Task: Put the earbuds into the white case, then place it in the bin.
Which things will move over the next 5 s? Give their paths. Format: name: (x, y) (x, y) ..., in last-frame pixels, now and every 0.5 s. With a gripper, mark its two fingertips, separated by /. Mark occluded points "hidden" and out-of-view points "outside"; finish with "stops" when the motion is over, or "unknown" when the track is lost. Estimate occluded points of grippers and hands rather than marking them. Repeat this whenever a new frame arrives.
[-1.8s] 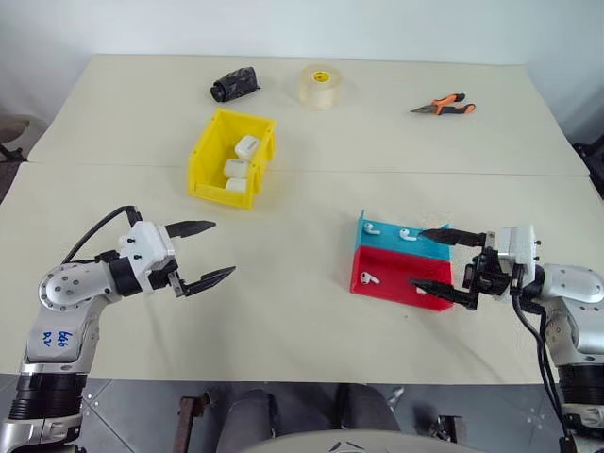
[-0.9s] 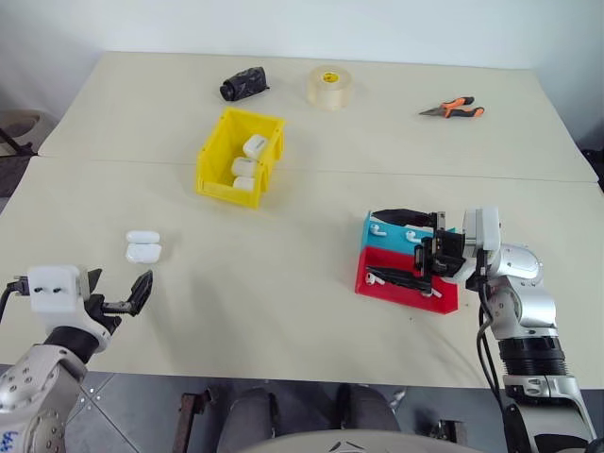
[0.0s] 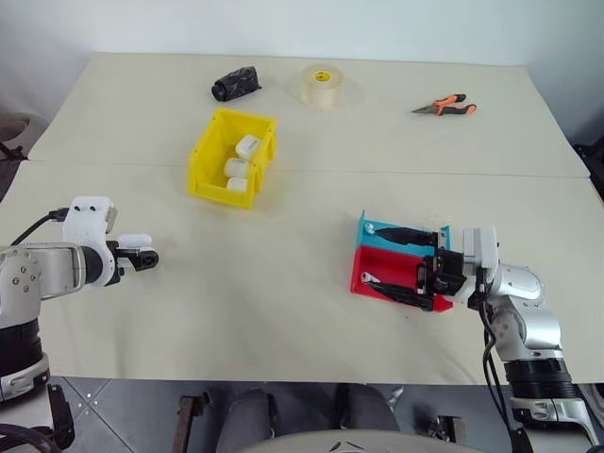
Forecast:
white earbud case: (135, 249) (133, 251) (194, 246) (290, 266) (345, 292) (348, 299) (345, 299) (344, 298) (345, 297) (344, 294) (342, 268)
white earbud: hidden hidden hidden (429, 290) (432, 291) (435, 293) (435, 293) (435, 294) (435, 295) (416, 287) (384, 235)
white earbud: hidden (404, 233) (407, 234) (409, 235) (413, 236) (416, 237) (416, 237) (416, 237) (416, 237) (416, 237) hidden
left gripper: (119, 257)/(157, 258) (117, 259)/(154, 260) (183, 244)/(214, 261) (286, 249)/(306, 287) (349, 267)/(356, 319) (355, 275)/(359, 328) (352, 275)/(357, 327) (351, 275)/(357, 327) (351, 274)/(357, 326) (349, 271)/(356, 324) (344, 249)/(355, 297)
right gripper: (371, 231)/(364, 281) (372, 234)/(363, 284) (394, 229)/(384, 277) (466, 254)/(449, 299) (476, 266)/(459, 310) (445, 268)/(431, 309) (435, 278)/(423, 307) (432, 287)/(428, 300) (434, 290)/(431, 300) (413, 279)/(410, 293) (382, 226)/(374, 241)

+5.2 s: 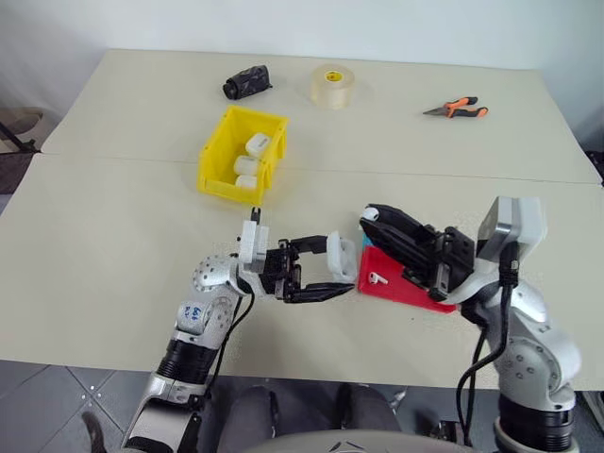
white earbud case: (342, 258) (345, 250) (346, 251) (346, 253) (337, 262) (327, 272) (330, 276) (341, 277) (341, 274) (341, 271) (343, 259)
white earbud: (371, 214) (358, 222) (356, 228) (353, 235) (342, 247) (331, 259) (333, 264) (343, 267) (344, 263) (344, 260) (346, 248)
white earbud: hidden hidden hidden hidden hidden (412, 235) (417, 236) (413, 235) (409, 230) (408, 226) (397, 219)
left gripper: (342, 241)/(355, 286) (344, 236)/(358, 280) (345, 236)/(360, 281) (345, 238)/(360, 284) (336, 245)/(351, 291) (327, 252)/(342, 299) (329, 254)/(344, 302) (340, 255)/(354, 304) (340, 253)/(355, 301) (341, 250)/(356, 299) (341, 240)/(357, 286)
right gripper: (369, 205)/(360, 221) (357, 212)/(348, 228) (354, 218)/(346, 233) (364, 222)/(355, 241) (417, 237)/(402, 264) (470, 252)/(449, 287) (450, 223)/(433, 260) (420, 211)/(410, 245) (406, 216)/(404, 235) (403, 219)/(402, 231) (393, 213)/(392, 223)

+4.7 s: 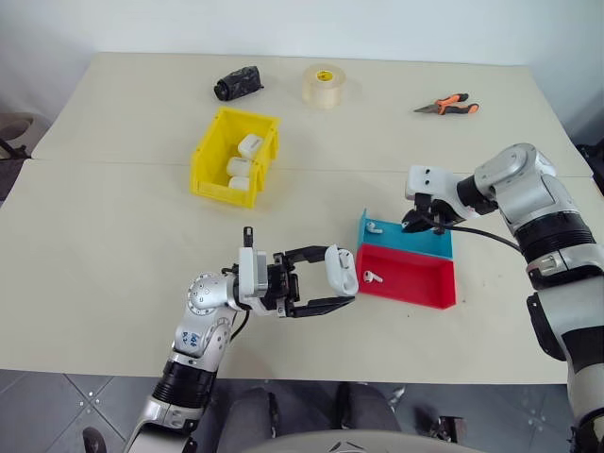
white earbud case: (342, 271) (343, 252) (345, 232) (345, 219) (344, 217) (344, 216) (347, 214) (348, 212) (348, 209) (345, 210) (335, 230)
white earbud: (344, 260) (347, 241) (349, 222) (349, 209) (347, 207) (347, 205) (350, 204) (350, 201) (349, 199) (348, 200) (338, 221)
white earbud: (407, 225) (390, 215) (373, 205) (362, 202) (358, 204) (356, 206) (355, 206) (354, 202) (354, 198) (357, 203) (377, 213)
left gripper: (341, 249)/(356, 298) (342, 233)/(358, 278) (343, 217)/(360, 258) (342, 206)/(361, 244) (341, 205)/(359, 242) (341, 204)/(359, 240) (345, 203)/(363, 240) (345, 201)/(365, 238) (345, 199)/(365, 235) (342, 199)/(362, 235) (332, 219)/(351, 256)
right gripper: (402, 221)/(402, 230) (387, 208)/(385, 218) (372, 195)/(369, 205) (362, 191)/(358, 200) (359, 195)/(354, 204) (356, 197)/(352, 206) (355, 197)/(350, 206) (355, 194)/(351, 202) (355, 189)/(350, 197) (359, 195)/(354, 204) (377, 206)/(372, 216)

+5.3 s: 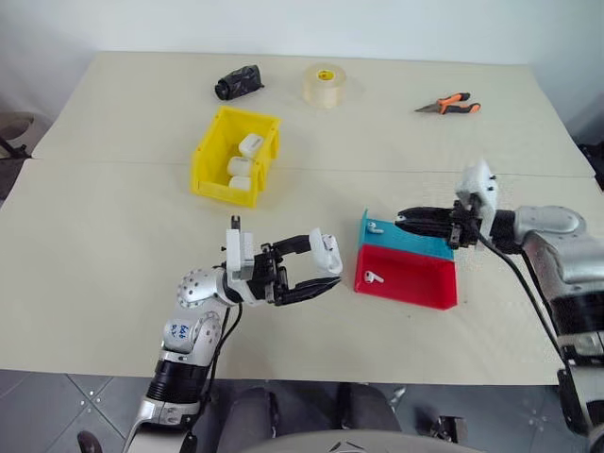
white earbud case: (326, 252) (329, 250) (331, 250) (333, 250) (336, 246) (336, 246) (337, 245) (337, 245) (332, 243) stops
white earbud: (328, 242) (331, 240) (333, 239) (335, 239) (339, 235) (339, 235) (340, 234) (340, 233) (335, 232) stops
white earbud: (401, 219) (404, 240) (405, 242) (408, 245) (407, 245) (407, 244) (406, 242) (400, 235) (415, 240) (423, 242) (423, 242)
left gripper: (323, 238)/(342, 278) (326, 235)/(346, 276) (328, 234)/(348, 275) (329, 233)/(350, 275) (332, 229)/(354, 272) (332, 229)/(354, 272) (333, 228)/(355, 271) (333, 228)/(355, 270) (329, 227)/(349, 268) stops
right gripper: (398, 213)/(395, 224) (401, 234)/(399, 243) (403, 224)/(400, 247) (405, 217)/(403, 251) (405, 224)/(407, 256) (403, 231)/(403, 254) (402, 237)/(402, 248) (397, 230)/(396, 241) (413, 235)/(410, 246) (415, 232)/(409, 254) (415, 227)/(415, 256)

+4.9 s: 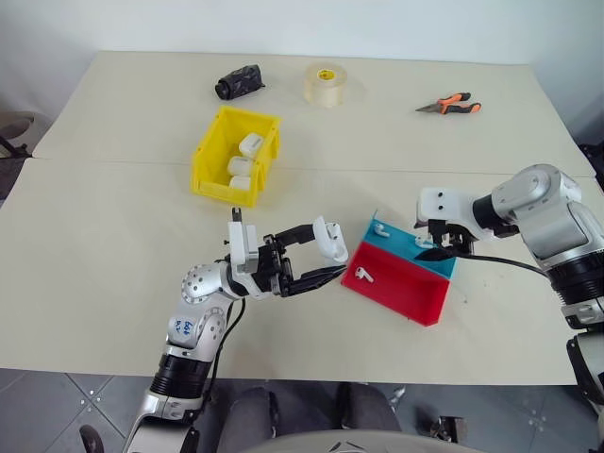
white earbud case: (330, 241) (329, 240) (329, 239) (329, 239) (333, 226) (337, 215) (340, 214) (342, 214) (315, 240) (327, 255) (317, 259)
white earbud: (332, 230) (332, 229) (332, 229) (332, 228) (336, 216) (341, 206) (344, 205) (346, 205) (318, 229) hidden hidden
white earbud: (423, 243) (422, 242) (419, 234) (416, 227) (389, 202) (366, 194) (356, 207) (351, 221) (321, 244) hidden hidden
left gripper: (327, 226)/(347, 266) (327, 225)/(346, 265) (327, 224)/(346, 265) (327, 224)/(346, 264) (330, 213)/(348, 252) (334, 203)/(352, 241) (338, 202)/(355, 241) (340, 202)/(356, 242) (316, 226)/(325, 262) (327, 239)/(334, 277) (314, 242)/(324, 279)
right gripper: (414, 226)/(414, 259) (418, 230)/(420, 248) (416, 226)/(416, 241) (413, 223)/(411, 234) (388, 195)/(383, 204) (368, 186)/(362, 193) (359, 199)/(352, 207) (354, 223)/(343, 236) (363, 235)/(357, 249) (327, 247)/(324, 256) (342, 253)/(339, 261)

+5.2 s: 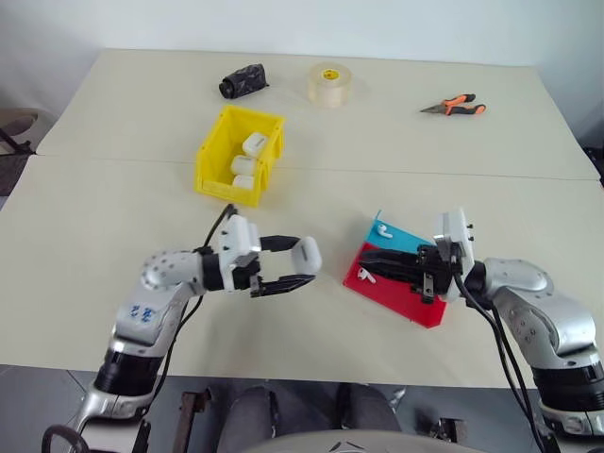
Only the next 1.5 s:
white earbud case: (307, 257) (223, 198) (225, 168) (230, 160)
left gripper: (303, 241)/(315, 277) (212, 193)/(242, 210) (216, 155)/(248, 173) (223, 141)/(255, 161)
right gripper: (362, 253)/(359, 262) (397, 205)/(375, 246) (397, 202)/(370, 243) (394, 203)/(367, 243)

